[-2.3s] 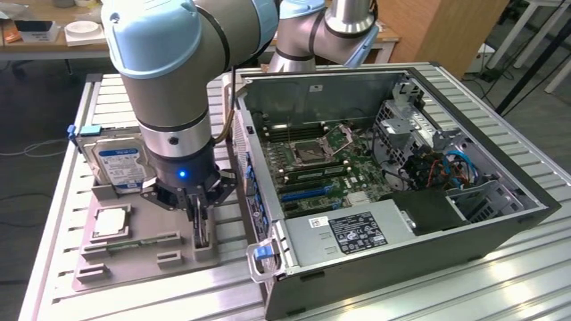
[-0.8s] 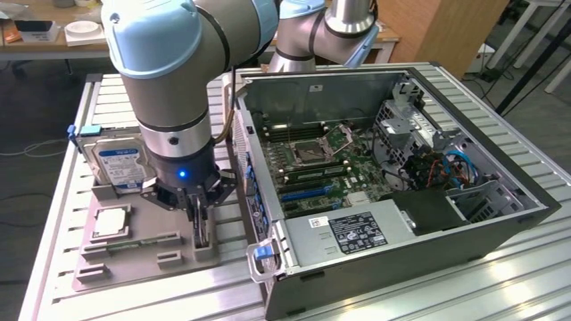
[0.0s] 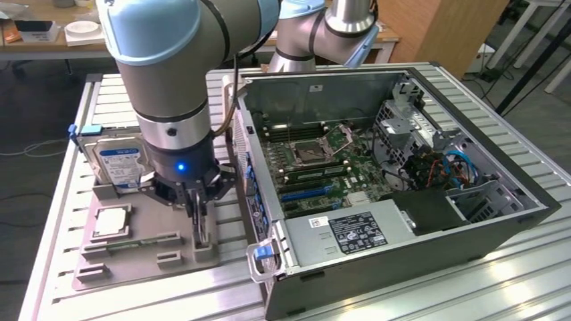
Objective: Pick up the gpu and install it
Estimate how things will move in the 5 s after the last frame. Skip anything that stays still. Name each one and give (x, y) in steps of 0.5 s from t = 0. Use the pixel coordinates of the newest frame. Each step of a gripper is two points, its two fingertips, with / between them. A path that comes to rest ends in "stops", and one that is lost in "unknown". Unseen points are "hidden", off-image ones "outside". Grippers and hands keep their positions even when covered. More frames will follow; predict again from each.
graphics card: (198, 212) (197, 208) (196, 204) (195, 201) (194, 198) (193, 195) (193, 192) (192, 190) (192, 188) stops
gripper: (203, 211)/(193, 213) (203, 207)/(192, 209) (202, 203)/(191, 204) (201, 199)/(190, 201) (201, 196)/(190, 198) (201, 193)/(189, 195) (200, 190)/(188, 191) (200, 188)/(188, 189) (199, 186)/(188, 187) stops

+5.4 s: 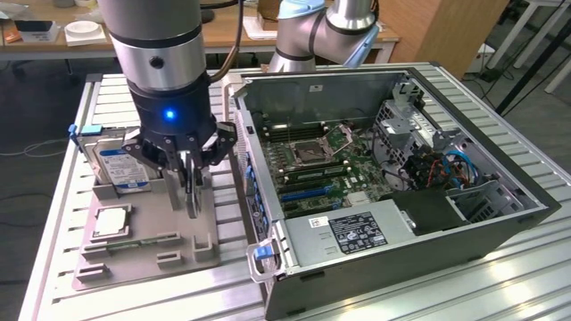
graphics card: (191, 184) (190, 181) (189, 178) (189, 174) (188, 169) (187, 163) (186, 158) (186, 152) (185, 146) stops
gripper: (199, 181)/(187, 182) (198, 178)/(186, 179) (198, 174)/(185, 176) (197, 170)/(184, 171) (196, 165)/(183, 166) (195, 160)/(182, 161) (195, 154)/(181, 155) (194, 148)/(180, 149) (192, 142)/(179, 143) (192, 136)/(178, 137) (192, 135)/(177, 136)

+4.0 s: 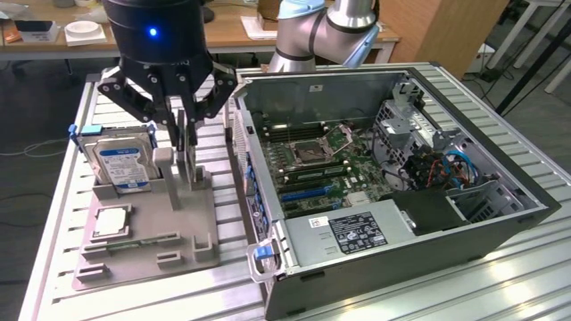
graphics card: (185, 146) (184, 144) (184, 142) (184, 140) (186, 139) (190, 137) (194, 136) (198, 135) (201, 134) (206, 133) (210, 132)
gripper: (192, 142)/(179, 143) (192, 136)/(178, 137) (192, 135)/(177, 136) (192, 135)/(177, 136) (194, 135)/(180, 136) (198, 134)/(184, 135) (202, 134)/(188, 135) (205, 133)/(191, 135) (210, 133)/(196, 134) (213, 133)/(199, 134) (217, 132)/(204, 133)

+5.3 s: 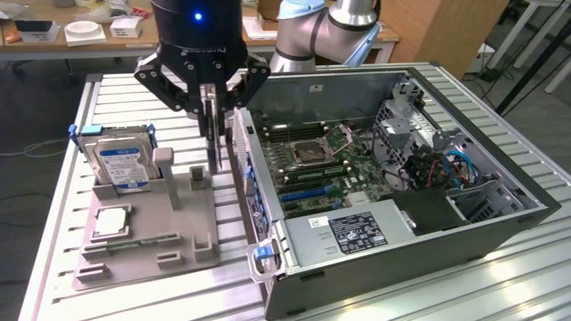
graphics card: (212, 132) (219, 131) (227, 130) (236, 129) (244, 129) (252, 128) (258, 127) (263, 127) (268, 126) (274, 126) (277, 126)
gripper: (220, 132)/(206, 133) (226, 131)/(213, 132) (233, 131)/(220, 131) (242, 130)/(229, 131) (250, 129)/(237, 130) (257, 128)/(244, 129) (263, 127)/(250, 128) (268, 126)/(255, 128) (273, 126)/(260, 127) (278, 125)/(266, 127) (281, 125)/(269, 126)

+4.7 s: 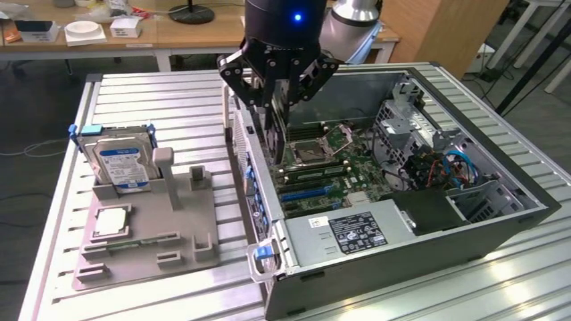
graphics card: (276, 126) (277, 125) (279, 125) (281, 125) (283, 125) (286, 125) (290, 124) (294, 124) (298, 124) (302, 124) (306, 123)
gripper: (279, 125)/(267, 126) (282, 125)/(270, 126) (283, 125)/(271, 126) (284, 124)/(272, 126) (286, 124)/(274, 126) (289, 124)/(277, 125) (293, 124)/(281, 125) (296, 123)/(285, 125) (300, 123)/(288, 124) (304, 122)/(293, 124) (308, 122)/(297, 123)

